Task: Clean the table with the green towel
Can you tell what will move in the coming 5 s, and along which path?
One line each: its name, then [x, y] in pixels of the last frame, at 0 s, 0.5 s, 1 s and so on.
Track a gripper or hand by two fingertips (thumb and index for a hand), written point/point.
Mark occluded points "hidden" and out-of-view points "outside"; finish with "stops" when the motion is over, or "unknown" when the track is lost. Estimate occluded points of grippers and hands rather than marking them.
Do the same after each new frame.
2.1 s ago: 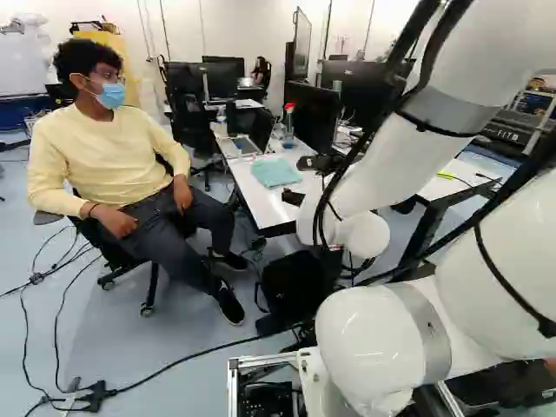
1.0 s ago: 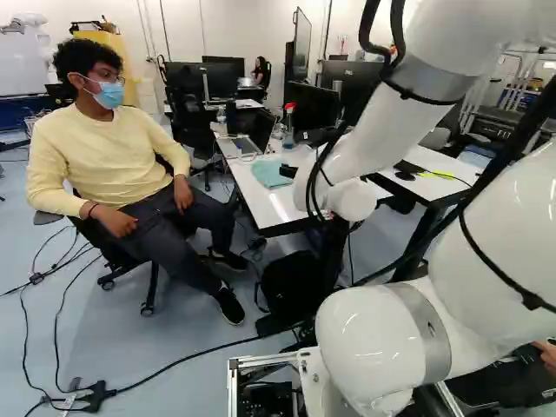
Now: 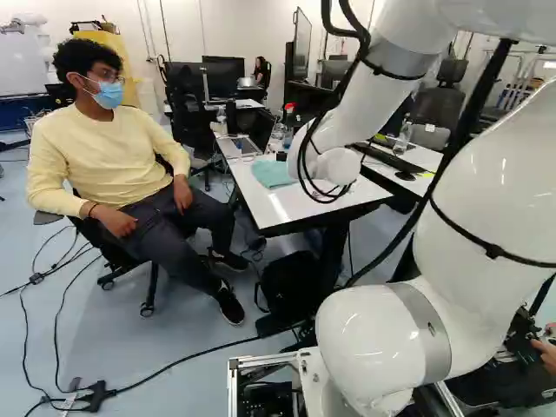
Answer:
seated person's hand, image left: [137, 221]/[132, 231] [136, 221]/[131, 231] [135, 221]/[130, 231] [127, 223]/[121, 233] [119, 225]/[112, 235] stops
seated person's hand, image right: [181, 214]/[186, 208] [180, 214]/[185, 209] [180, 214]/[185, 209] [173, 218]/[179, 214] [166, 222]/[171, 218] stops
robot's right gripper: [281, 155]/[315, 154] [278, 153]/[311, 152] [274, 148]/[305, 147] [269, 151]/[300, 150] [267, 154]/[296, 152] [265, 155]/[294, 154] [263, 157]/[291, 156] [262, 160]/[290, 158] [262, 163]/[290, 161] [262, 166]/[290, 164] [263, 169]/[290, 167]

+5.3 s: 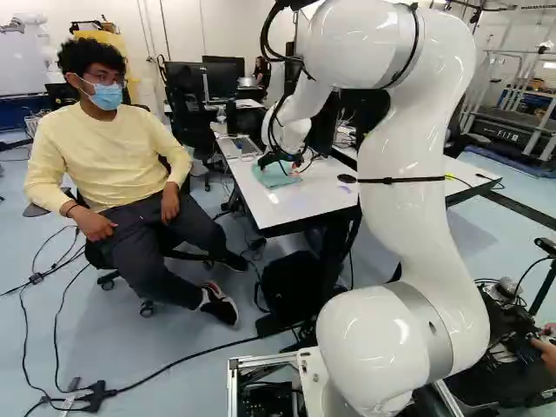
green towel: [275, 172] [275, 171] [274, 171] [274, 168] [274, 165] [275, 162] [277, 158] [280, 155] [286, 157] [293, 160] [301, 162]
robot's right gripper: [263, 170]/[291, 168] [269, 171]/[284, 170] [274, 171]/[278, 171] [274, 166]/[278, 166] [274, 159]/[278, 159] [275, 153]/[279, 153] [278, 147]/[282, 147] [281, 144]/[285, 144] [287, 145]/[292, 146] [294, 148]/[299, 149] [303, 150]/[308, 151]

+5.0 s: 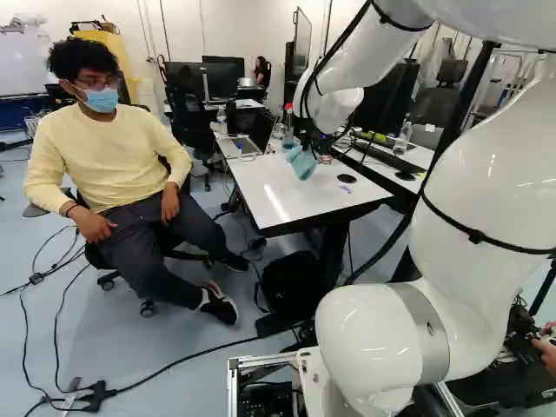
green towel: [301, 162] [310, 163] [314, 165] [316, 170] [317, 176] [318, 180] [317, 183] [316, 185] [318, 187] [319, 189] [322, 189]
robot's right gripper: [303, 150]/[308, 151] [312, 151]/[316, 152] [316, 153]/[321, 153] [315, 157]/[320, 158] [316, 161]/[321, 161] [318, 168]/[323, 169] [318, 170]/[323, 171] [317, 176]/[322, 176] [317, 182]/[322, 182] [317, 187]/[321, 188] [317, 189]/[321, 190]

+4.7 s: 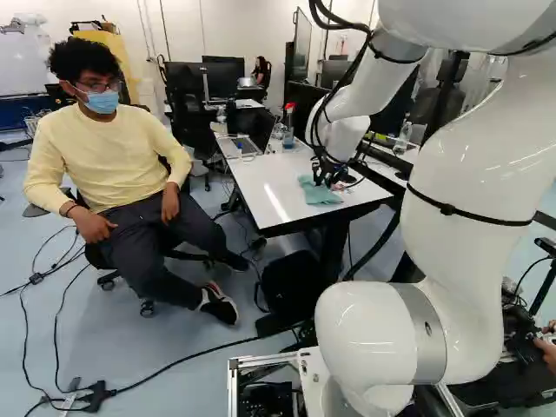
green towel: [319, 189] [324, 188] [330, 187] [339, 185] [347, 190] [340, 193] [332, 196] [319, 195] [314, 195] [314, 195] [321, 196]
robot's right gripper: [317, 189]/[321, 189] [319, 188]/[324, 189] [329, 185]/[334, 186] [339, 183]/[344, 184] [348, 189]/[352, 190] [342, 194]/[347, 195] [330, 195]/[335, 196] [317, 194]/[321, 195] [310, 191]/[315, 192] [311, 188]/[316, 189] [319, 185]/[324, 186]

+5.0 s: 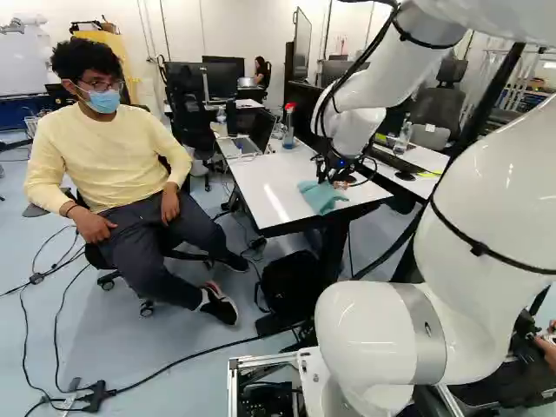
green towel: [321, 196] [324, 195] [325, 195] [322, 190] [318, 186] [318, 187] [319, 189] [321, 189] [329, 188] [340, 187] [350, 191]
robot's right gripper: [319, 185]/[324, 186] [321, 183]/[326, 184] [322, 182]/[327, 184] [323, 178]/[328, 179] [317, 177]/[322, 178] [317, 178]/[322, 178] [317, 184]/[322, 185] [318, 186]/[322, 186] [327, 183]/[331, 183] [340, 184]/[344, 185] [350, 189]/[355, 190]

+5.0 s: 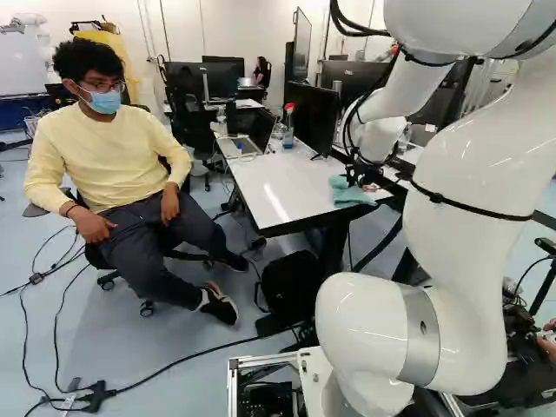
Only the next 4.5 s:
green towel: [350, 191] [341, 191] [328, 189] [317, 188] stops
robot's right gripper: [350, 189]/[355, 190] [339, 188]/[343, 188] [325, 184]/[329, 185] [314, 183]/[319, 183] [314, 183]/[318, 183] [314, 183]/[318, 183] [313, 178]/[317, 179] stops

